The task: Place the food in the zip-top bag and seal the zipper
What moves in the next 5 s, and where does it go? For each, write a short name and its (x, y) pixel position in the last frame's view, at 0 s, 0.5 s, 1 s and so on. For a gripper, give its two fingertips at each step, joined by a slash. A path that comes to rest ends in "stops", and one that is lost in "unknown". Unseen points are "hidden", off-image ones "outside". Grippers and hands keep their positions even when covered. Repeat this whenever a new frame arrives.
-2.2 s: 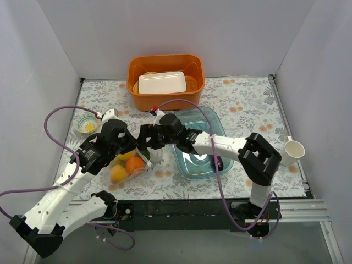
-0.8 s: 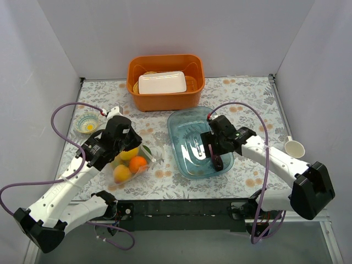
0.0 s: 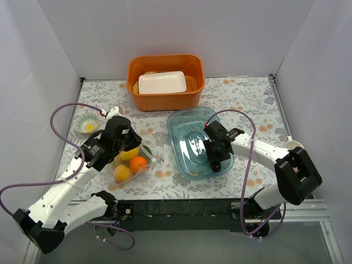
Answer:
purple eggplant: (215, 158) (204, 150) (195, 144) (192, 142) (190, 143) (185, 147) (184, 148) (184, 148) (184, 144) (182, 142) (171, 152)
robot's right gripper: (211, 163)/(219, 160) (199, 151)/(208, 149) (192, 146)/(203, 143) (194, 150)/(205, 147) (191, 148)/(202, 145) (187, 153)/(197, 148) (184, 157)/(193, 153) (183, 159)/(191, 155) (183, 157)/(191, 153) (184, 153)/(191, 149) (175, 168)/(179, 163)

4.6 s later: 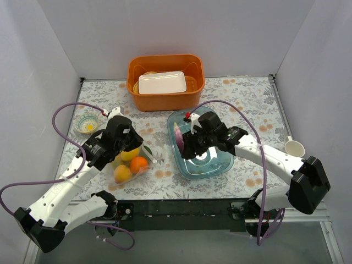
clear zip-top bag: (135, 160) (135, 160) (136, 161) (136, 161) (136, 159) (136, 157) (135, 156) (136, 156) (135, 157) (137, 158) (140, 153)
purple eggplant: (181, 141) (167, 155) (159, 156) (151, 153) (147, 151) stops
yellow-orange peach: (123, 174) (123, 174) (123, 173) (124, 173) (124, 171) (124, 167) (122, 166) (123, 166) (122, 168) (125, 170) (130, 170)
dark green avocado: (145, 152) (146, 152) hidden hidden hidden hidden (152, 153) (152, 153) (151, 153) (152, 152) (153, 148)
light green fruit: (118, 160) (118, 161) (120, 159) (120, 159) (121, 156) hidden hidden hidden (136, 142) (137, 142) hidden
robot's left gripper: (141, 139)/(142, 139) (142, 140)/(144, 139) (147, 145)/(148, 144) (148, 145)/(149, 145) (148, 143)/(149, 143) (145, 140)/(146, 140) (141, 139)/(143, 139) (140, 138)/(141, 137) (138, 138)/(139, 138) (137, 137)/(138, 136) (141, 137)/(143, 137)
robot's right gripper: (182, 156)/(189, 152) (173, 170)/(177, 164) (166, 167)/(170, 161) (155, 161)/(159, 156) (148, 163)/(153, 159) (146, 156)/(153, 152) (152, 145)/(163, 138) (167, 159)/(176, 157) (163, 158)/(170, 157) (164, 158)/(170, 158) (162, 149)/(162, 149)

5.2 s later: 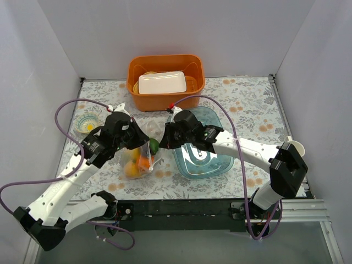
clear zip-top bag: (141, 151) (145, 149) (148, 147) (151, 146) (153, 145) (154, 145) stops
purple eggplant: (144, 148) (147, 146) (150, 144) (151, 141) (154, 142) (154, 142) stops
orange: (145, 162) (147, 160) (151, 159) (152, 158) (155, 160) (156, 160) stops
yellow lemon: (134, 153) (137, 154) (140, 152) (143, 148) (145, 147) (146, 146) stops
yellow-orange peach: (131, 169) (136, 168) (139, 167) (141, 166) (143, 166) (144, 166) (145, 166) (145, 167) (146, 168) (146, 166) (144, 157)
dark green avocado: (152, 146) hidden hidden (161, 140) (162, 140) stops
robot's left gripper: (148, 138)/(149, 138) (157, 141)/(159, 140) (142, 141)/(156, 135) (143, 161)/(152, 150) (150, 168)/(157, 157) (155, 165)/(161, 156) (161, 165)/(165, 160) (162, 158)/(163, 157) (160, 160)/(164, 154) (158, 165)/(161, 159) (163, 166)/(164, 164)
robot's right gripper: (160, 145)/(160, 145) (158, 141)/(158, 141) (163, 140)/(163, 140) (167, 139)/(167, 139) (168, 139)/(168, 139) (169, 140)/(169, 140) (169, 140)/(169, 140) (172, 144)/(172, 144) (173, 142)/(173, 142) stops

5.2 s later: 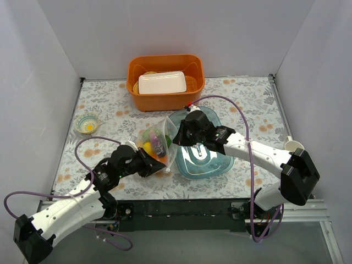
yellow-orange peach: (142, 153) (142, 153) (141, 152) (140, 151) (139, 150) (139, 149) (138, 148) (137, 148) stops
robot's left gripper: (164, 166)/(165, 165) (162, 161)/(163, 160) (162, 161)/(162, 161) (161, 163)/(162, 162) (161, 163)/(162, 162) (161, 162)/(161, 162) (160, 162)/(161, 162) (160, 162)/(161, 162) (160, 162)/(161, 162) (157, 165)/(160, 162) (157, 165)/(161, 161)
robot's right gripper: (174, 141)/(174, 141) (178, 140)/(188, 140) (176, 152)/(184, 153) (171, 149)/(175, 150) (173, 152)/(178, 152) (167, 161)/(173, 161) (164, 165)/(169, 166) (163, 166)/(166, 166) (164, 166)/(164, 166) (163, 162)/(164, 162) (163, 160)/(163, 161)

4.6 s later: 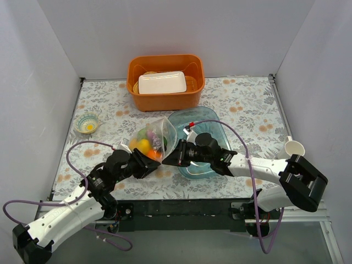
robot's left gripper: (157, 166)/(160, 163) (157, 164)/(160, 160) (158, 163)/(161, 159) (162, 161)/(164, 158) (162, 161)/(163, 160) (161, 162)/(161, 161) (158, 166)/(162, 159) (161, 163)/(165, 158) (164, 159)/(164, 158) stops

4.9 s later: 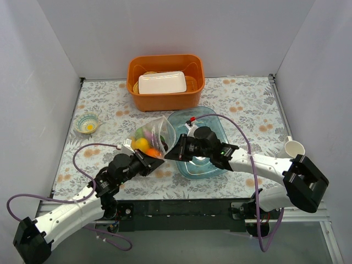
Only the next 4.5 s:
purple eggplant: (156, 140) (157, 140) (157, 140) (158, 141) (157, 139) (156, 138) (155, 136) (154, 135) (152, 134) (150, 132)
orange: (153, 155) (153, 155) (153, 155) (155, 156) (154, 154) (154, 152) (154, 150) (153, 150) (151, 148) (148, 145)
yellow-orange peach: (134, 144) (134, 144) (134, 145) (135, 146) (135, 147) (136, 151) (139, 157) (139, 159) (136, 153) (132, 146)
robot's left gripper: (163, 161)/(163, 160) (163, 161)/(164, 160) (164, 162)/(165, 162) (165, 164)/(166, 163) (165, 164)/(166, 162) (163, 156)/(167, 152) (149, 145)/(157, 144) (151, 148)/(161, 149) (161, 153)/(170, 156) (158, 148)/(167, 150)
robot's right gripper: (165, 156)/(166, 156) (166, 154)/(167, 154) (166, 155)/(167, 155) (167, 155)/(168, 156) (167, 153)/(167, 153) (167, 152)/(168, 152) (166, 145)/(167, 145) (166, 144)/(167, 144) (163, 139)/(164, 140) (163, 140)/(163, 140)

